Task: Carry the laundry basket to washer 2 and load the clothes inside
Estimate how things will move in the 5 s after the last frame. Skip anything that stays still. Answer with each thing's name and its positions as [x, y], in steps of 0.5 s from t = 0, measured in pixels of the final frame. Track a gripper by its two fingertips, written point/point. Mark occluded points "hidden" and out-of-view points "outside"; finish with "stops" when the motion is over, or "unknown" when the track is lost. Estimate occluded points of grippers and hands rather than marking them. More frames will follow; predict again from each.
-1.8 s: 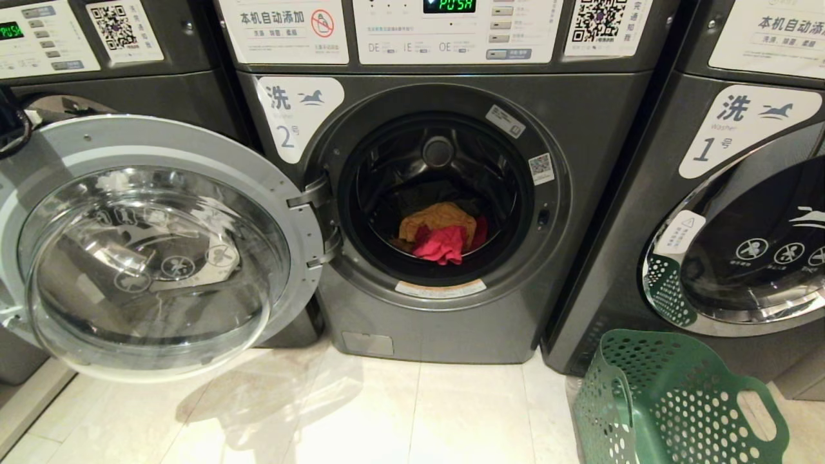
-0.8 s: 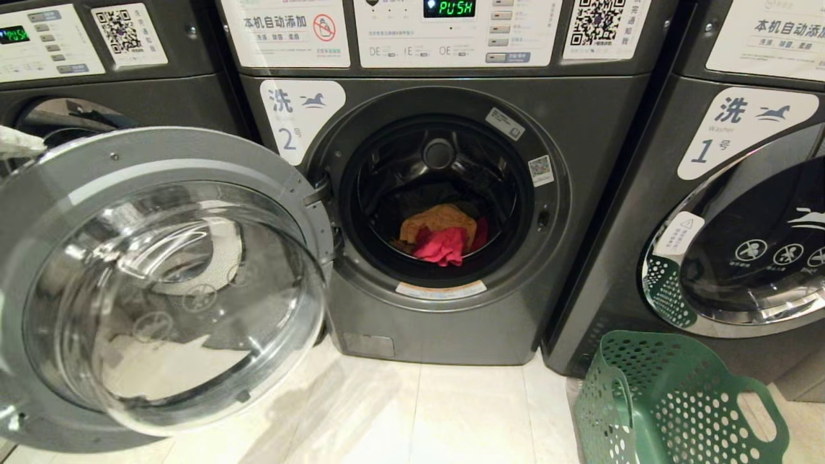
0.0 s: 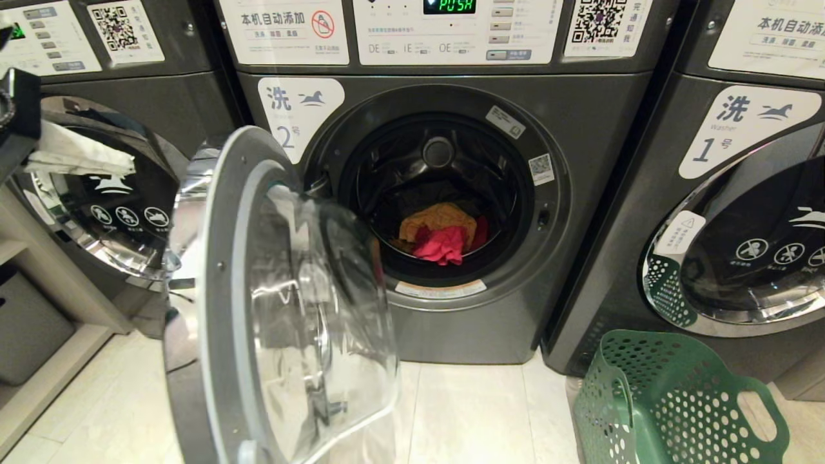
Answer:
round glass washer door: [266, 322] [375, 293] [432, 245] [441, 217] [440, 210] [438, 205] stops
robot's left gripper: [147, 171]/[149, 170] [287, 166]/[288, 165] [370, 156]/[371, 155] [385, 166]/[387, 166] [363, 133]/[365, 133] [337, 103]/[339, 102] [290, 61]/[292, 60] [225, 37]/[228, 35] [196, 20]/[199, 18] [181, 22]/[183, 20] [160, 19]/[163, 17]
robot's right gripper: outside outside outside [751, 267]/[753, 266] [569, 263]/[570, 262] [535, 250]/[536, 249] [536, 228]/[538, 227] [541, 223]/[543, 223] [551, 235]/[552, 235] [551, 227]/[552, 226] [547, 216]/[549, 216]

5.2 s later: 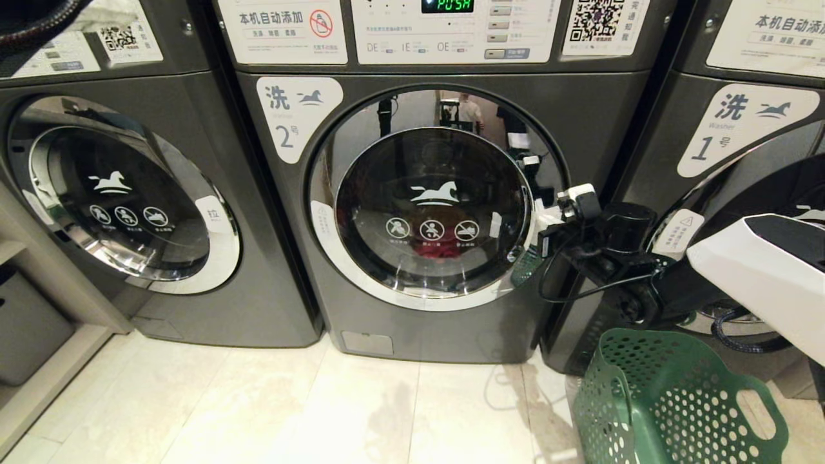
robot's left gripper: [145, 12]/[147, 10] outside outside [120, 60]/[123, 59] [154, 331]/[157, 331] [151, 424]/[154, 425] [164, 427]/[166, 428] [155, 433]/[158, 434] [150, 441]/[153, 442] [143, 454]/[146, 455] [138, 455]/[141, 456]
robot's right gripper: [545, 215]/[546, 215] [543, 219]/[544, 219] [546, 221]/[548, 221] [574, 269]/[576, 268] [676, 356]/[679, 355] [767, 416]/[770, 415] outside outside outside outside outside

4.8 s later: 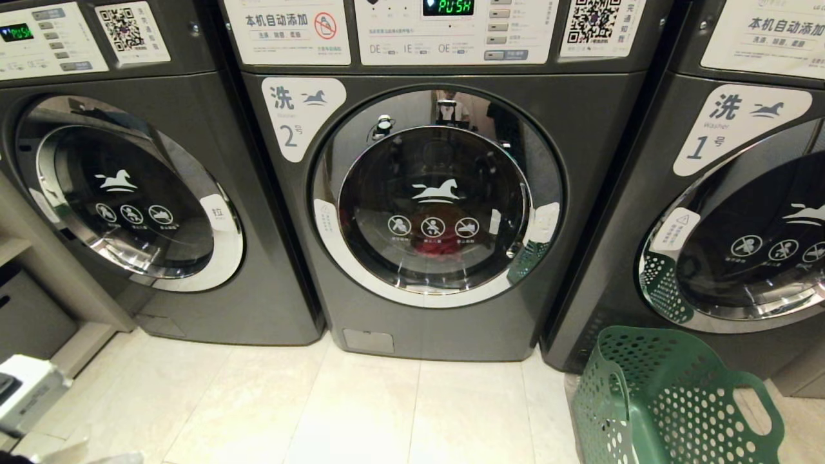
round glass washer door: [438, 197] [438, 197] [438, 197] [438, 197] [438, 197] [438, 197] [438, 197] [437, 208] [438, 228] [438, 231] [437, 268]
robot's left gripper: [141, 458]/[144, 458] [134, 432]/[137, 432] [96, 440]/[99, 440] [49, 463]/outside outside outside outside stops

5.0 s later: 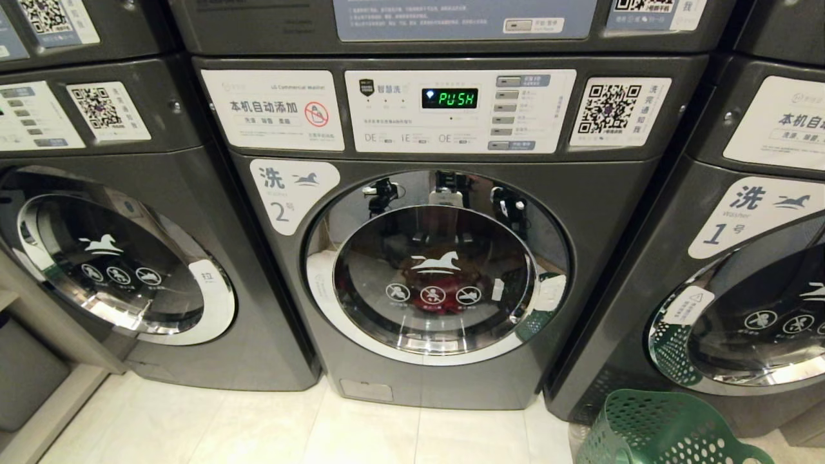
round glass washer door: [437, 268] [436, 289] stops
robot's right gripper: outside outside outside outside [640, 272]/[642, 271] [550, 205]/[553, 204] [542, 193]/[544, 192] [526, 185]/[528, 184] [522, 178]/[524, 178] [519, 174]/[522, 173] [530, 192]/[533, 191]

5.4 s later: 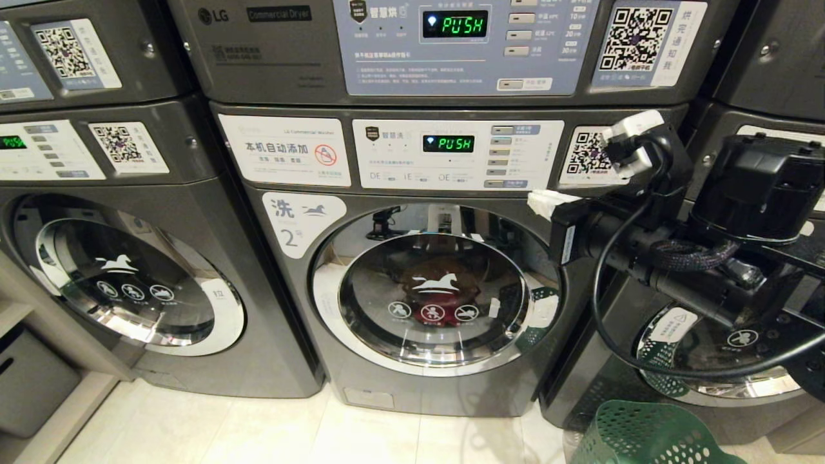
robot's right gripper: [536, 193]/[538, 193] [535, 194]/[537, 193] [536, 189]/[538, 188] [532, 186]/[535, 185] [528, 188]/[530, 187] [522, 190]/[525, 189] [521, 184]/[524, 183] [517, 187]/[519, 187] [514, 185]/[516, 185] [515, 183]/[517, 182] [498, 180]/[501, 179]

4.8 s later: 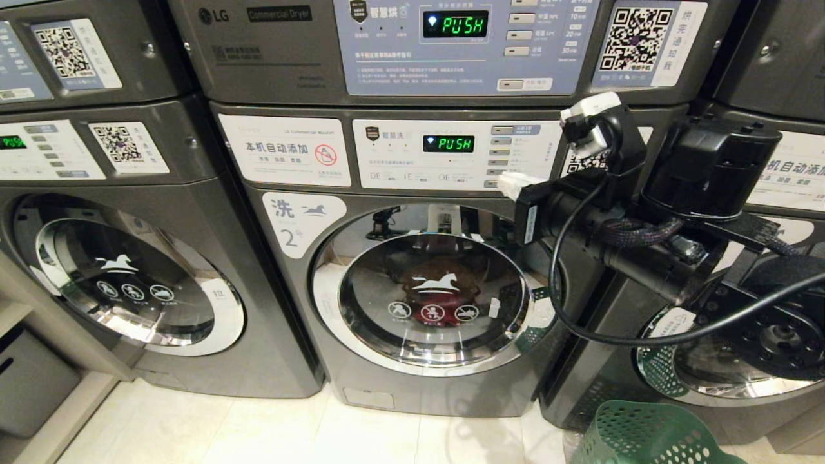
robot's right gripper: [505, 175]/[507, 174] [498, 185]/[500, 184] [498, 178]/[500, 177] [515, 168]/[517, 168] [505, 163]/[508, 162] [501, 159]/[503, 159] [497, 195]/[499, 194] [496, 193]/[498, 192] [497, 181]/[499, 180] [501, 182]/[503, 182] [509, 183]/[511, 182]

